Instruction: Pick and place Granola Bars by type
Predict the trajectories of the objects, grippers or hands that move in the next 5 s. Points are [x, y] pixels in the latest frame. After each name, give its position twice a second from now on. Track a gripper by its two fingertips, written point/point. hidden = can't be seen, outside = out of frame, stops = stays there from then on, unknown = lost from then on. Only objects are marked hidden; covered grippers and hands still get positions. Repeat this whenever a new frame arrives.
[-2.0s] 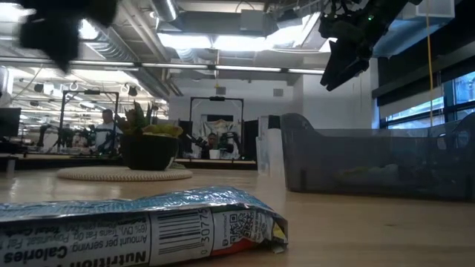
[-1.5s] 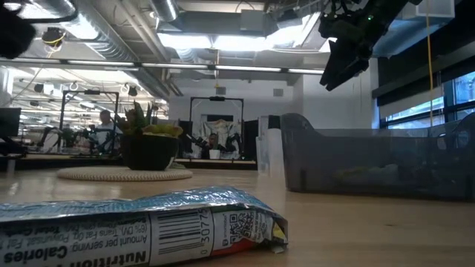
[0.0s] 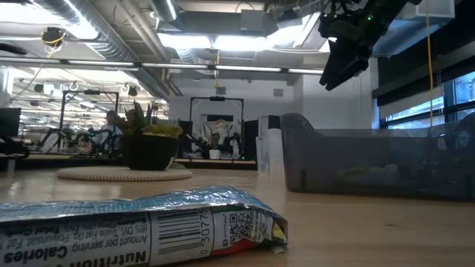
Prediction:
orange and light blue granola bar: hidden hidden hidden [92, 69] [174, 61] [267, 63] [300, 104] [304, 123] [304, 123] hidden hidden
robot's left gripper: outside outside outside [92, 68]/[95, 64] [216, 19]/[217, 16] [278, 47]/[279, 44] [308, 107]/[310, 105] [308, 124]/[310, 123] [308, 125]/[310, 122] [304, 78]/[306, 70] [208, 54]/[202, 39]
robot's right gripper: [321, 85]/[327, 90] [321, 85]/[327, 90] [321, 85]/[326, 90] [316, 81]/[322, 87] [319, 84]/[325, 89] [324, 82]/[334, 87] [343, 94]/[353, 96] [345, 94]/[355, 97] [345, 95]/[356, 97] [345, 94]/[356, 97] [339, 91]/[349, 96]

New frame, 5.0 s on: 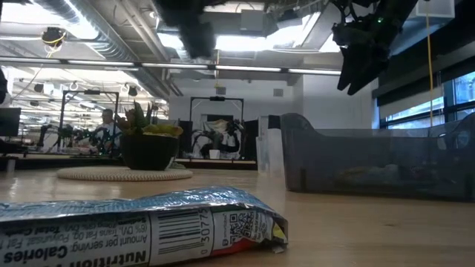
blue and purple granola bar: hidden hidden hidden hidden hidden [6, 202] [19, 195] [59, 155] [194, 62] [318, 31] [350, 113]
robot's left gripper: [208, 54]/[202, 39] [111, 69]/[91, 53] [14, 122]/outside outside outside outside outside [3, 190]/outside [249, 28]/[249, 27] [324, 29]/[324, 28] [349, 117]/[349, 117]
robot's right gripper: [339, 91]/[349, 96] [333, 86]/[343, 92] [324, 80]/[337, 89] stops

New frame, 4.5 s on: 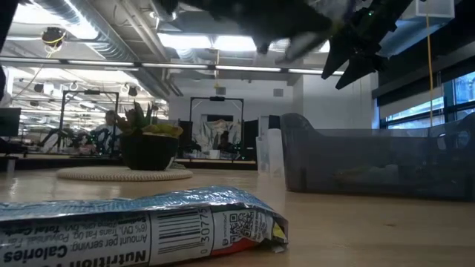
blue and purple granola bar: [318, 31] [350, 113] [350, 114] [352, 124] [356, 146] [359, 168] [361, 177] stops
blue and red granola bar: [140, 228] [140, 228] [140, 228] [140, 228] [140, 228] [140, 228] [136, 228] [131, 226] [125, 225] [143, 184] [195, 112]
robot's left gripper: [324, 29]/[324, 28] [349, 117]/[349, 117] [348, 120]/[350, 120] [344, 123]/[348, 122] [316, 112]/[326, 111] [246, 49]/[246, 29] outside outside [179, 174]/[179, 164] [111, 233]/[78, 255] [96, 228]/[79, 238]

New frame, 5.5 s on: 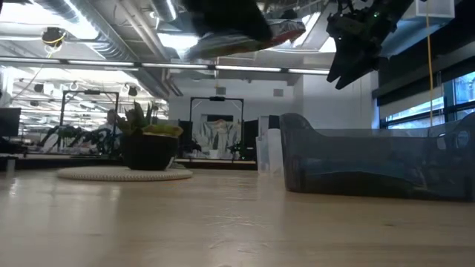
blue and red granola bar: [246, 40] [287, 57] [310, 85] [302, 97] [291, 109] [295, 126] hidden hidden hidden hidden hidden
robot's left gripper: [260, 45]/[263, 41] [300, 48]/[301, 46] [317, 84]/[318, 83] [313, 93]/[314, 93] [297, 106]/[298, 105] [299, 131]/[301, 130] [296, 136]/[298, 136] [296, 137]/[301, 134] [297, 133]/[305, 125] [296, 34]/[297, 15] [228, 8]/outside
robot's right gripper: [328, 82]/[336, 89] [327, 83]/[339, 89] [326, 83]/[341, 88] [326, 83]/[341, 88] [325, 82]/[342, 88] [325, 82]/[342, 88] [325, 82]/[342, 88] [327, 84]/[343, 90] [327, 68]/[339, 76] [367, 5]/[367, 28] [396, 10]/[384, 38]

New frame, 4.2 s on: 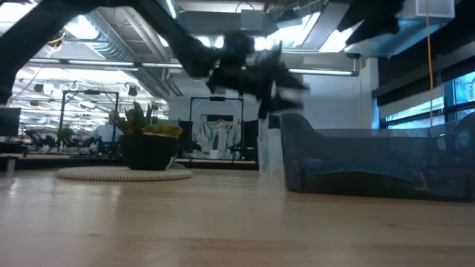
robot's left gripper: [303, 107]/[309, 93] [273, 27]/[278, 11] [203, 15]/outside [177, 41]/[178, 19] [180, 28]/[179, 5] [180, 31]/[180, 14] [156, 45]/[157, 38] [134, 60]/[134, 54] [123, 82]/[125, 77] [129, 78]/[130, 73] [128, 79]/[130, 74]
robot's right gripper: [333, 37]/[343, 48] [380, 4]/[374, 30] [408, 9]/[390, 41] [400, 29]/[385, 54] [390, 39]/[381, 61] [380, 45]/[376, 67] [369, 58]/[370, 74] [365, 71]/[363, 88] [365, 66]/[365, 82] stops

